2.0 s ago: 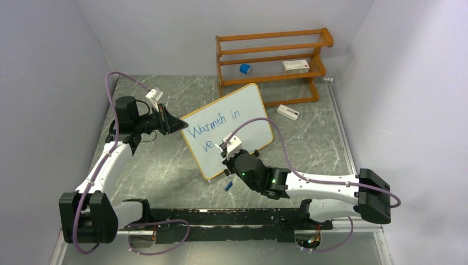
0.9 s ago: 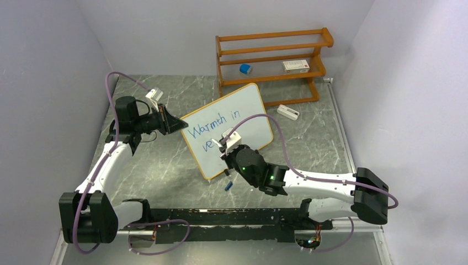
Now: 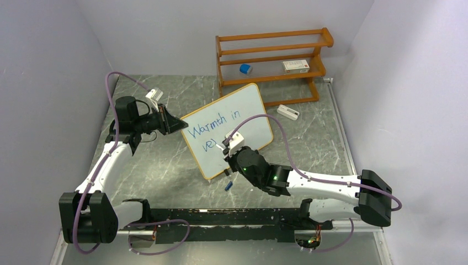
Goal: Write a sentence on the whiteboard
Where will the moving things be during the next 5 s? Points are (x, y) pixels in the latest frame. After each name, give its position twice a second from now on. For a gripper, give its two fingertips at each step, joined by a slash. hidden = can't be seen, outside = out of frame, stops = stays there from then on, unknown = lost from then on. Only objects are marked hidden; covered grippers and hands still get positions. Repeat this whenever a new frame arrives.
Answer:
white marker pen: (224, 151) (222, 149) (222, 146) (224, 144) (226, 144) (225, 144) (226, 144) (227, 144) (229, 145) (230, 143) (230, 141)
robot's right gripper: (224, 151)/(226, 150) (223, 150)/(225, 149) (222, 147)/(224, 145) (224, 145)/(225, 143) (225, 147)/(227, 145) (225, 146)/(226, 144) (226, 144)/(228, 143) (228, 146)/(229, 145) (229, 147)/(231, 146) (230, 143)/(232, 142) (230, 142)/(231, 140)

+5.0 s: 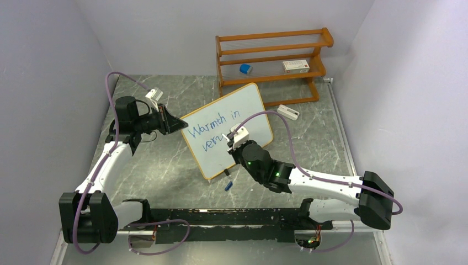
white marker pen: (230, 141) (230, 142) (231, 146) (231, 150) (230, 151) (236, 142) (238, 137) (236, 135) (237, 137) (240, 144) (240, 144)
robot's right gripper: (230, 142)/(231, 140) (230, 144)/(232, 142) (231, 148)/(233, 146) (231, 152)/(233, 151) (228, 152)/(230, 150) (235, 143)/(237, 142) (237, 136)/(239, 135) (236, 135)/(238, 134) (237, 137)/(239, 136) (239, 144)/(241, 143) (239, 143)/(241, 142)

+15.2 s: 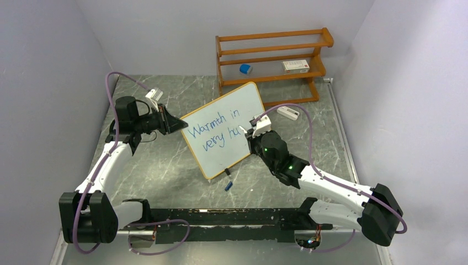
white marker pen: (247, 132) (247, 135) (247, 136) (249, 137) (249, 134) (249, 134) (250, 136) (251, 140) (251, 144) (249, 144) (257, 136)
robot's right gripper: (246, 133)/(248, 132) (246, 136)/(248, 135) (246, 137)/(248, 136) (249, 137)/(251, 136) (249, 135)/(251, 134) (248, 134)/(250, 133) (249, 137)/(251, 136) (250, 140)/(252, 139) (251, 144)/(252, 143) (248, 145)/(250, 144) (256, 136)/(258, 136)

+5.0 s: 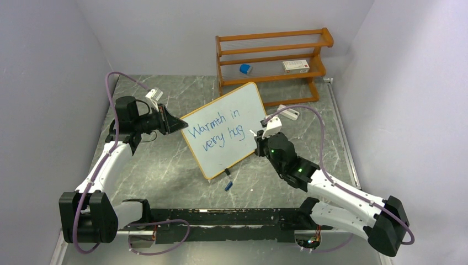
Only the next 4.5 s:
white marker pen: (257, 136) (256, 135) (254, 134) (259, 135) (265, 133) (269, 130) (277, 130) (283, 130) stops
robot's left gripper: (186, 124)/(187, 124) (186, 124)/(187, 124) (186, 124)/(187, 124) (183, 123)/(186, 124) (173, 120)/(181, 122) (185, 127)/(197, 132) (217, 162)/(226, 169) (226, 175)/(231, 179) (227, 179)/(232, 183) (229, 181)/(234, 186)
robot's right gripper: (256, 136)/(258, 136) (255, 136)/(257, 135) (254, 134)/(256, 134) (259, 135)/(261, 134) (264, 133)/(266, 132) (270, 130)/(272, 129) (278, 130)/(280, 129) (282, 130)/(285, 130) stops

